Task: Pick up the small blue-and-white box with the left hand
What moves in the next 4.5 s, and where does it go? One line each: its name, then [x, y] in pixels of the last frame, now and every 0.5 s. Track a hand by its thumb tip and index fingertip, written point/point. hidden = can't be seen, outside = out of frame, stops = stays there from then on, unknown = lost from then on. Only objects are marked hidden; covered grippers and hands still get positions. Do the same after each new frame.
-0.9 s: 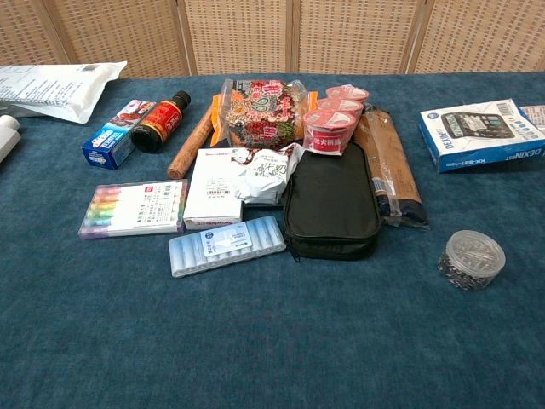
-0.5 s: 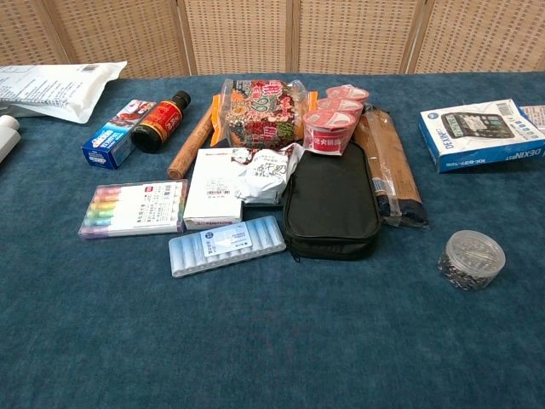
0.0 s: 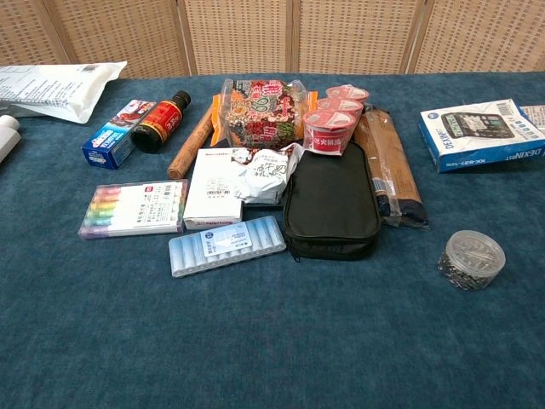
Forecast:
small blue-and-white box: [119, 134] [119, 134] [119, 134] [119, 134] [119, 134] [120, 133] [121, 125] [104, 90] [82, 32] hidden
left robot hand: outside [0, 89]/[26, 30] [69, 103]/[89, 49] [99, 119]/[112, 73] [118, 145]/[125, 101] [123, 154]/[131, 113] [124, 147]/[133, 104] [104, 105]/[111, 68] [78, 46]/[86, 3] outside

